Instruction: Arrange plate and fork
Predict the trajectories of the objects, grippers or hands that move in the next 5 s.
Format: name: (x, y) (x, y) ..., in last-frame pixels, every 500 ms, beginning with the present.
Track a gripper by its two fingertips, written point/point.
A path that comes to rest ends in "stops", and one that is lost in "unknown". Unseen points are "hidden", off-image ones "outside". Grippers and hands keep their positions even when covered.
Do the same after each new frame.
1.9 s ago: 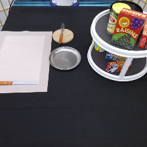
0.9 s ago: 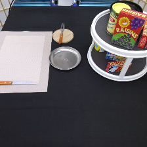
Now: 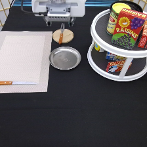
round metal plate: (65, 58) (65, 58) (65, 58) (65, 58) (65, 58) (64, 59) (59, 60) (52, 60) (43, 60) (33, 60) (25, 59)
gripper: (51, 26)/(69, 26) (51, 37)/(68, 36) (53, 45)/(69, 44) (56, 51)/(71, 50) (57, 57)/(72, 55) (55, 59)/(70, 58) (51, 60)/(66, 59) (44, 60)/(59, 59) (35, 59)/(50, 59) (26, 59)/(41, 60) (18, 58)/(33, 59)

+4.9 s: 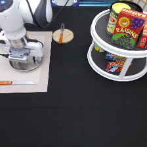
round metal plate: (26, 59) (21, 58) (17, 57) stops
gripper: (20, 58)/(34, 60) (13, 56)/(27, 58) (10, 55)/(25, 57) (11, 48)/(26, 50) (19, 34)/(34, 36) (31, 30)/(47, 31) (45, 29)/(60, 28) (53, 29)/(68, 27) (54, 30)/(67, 29) (55, 34)/(68, 33) (55, 36)/(68, 35)

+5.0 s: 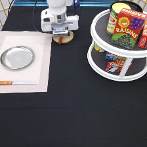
fork with wooden handle: (62, 34) (62, 34) (59, 33) (55, 29) (44, 27) (40, 28) (39, 28) (37, 28) (33, 28) (29, 30) (27, 32)
gripper: (55, 36)/(68, 35) (55, 36)/(66, 35) (58, 36)/(60, 36) (54, 32)/(56, 32) (41, 28)/(43, 29) (37, 29)/(39, 30) (38, 30)/(39, 31) (33, 28)/(34, 30) (30, 28)/(30, 30) (26, 30)/(26, 31) (21, 34)/(21, 35)

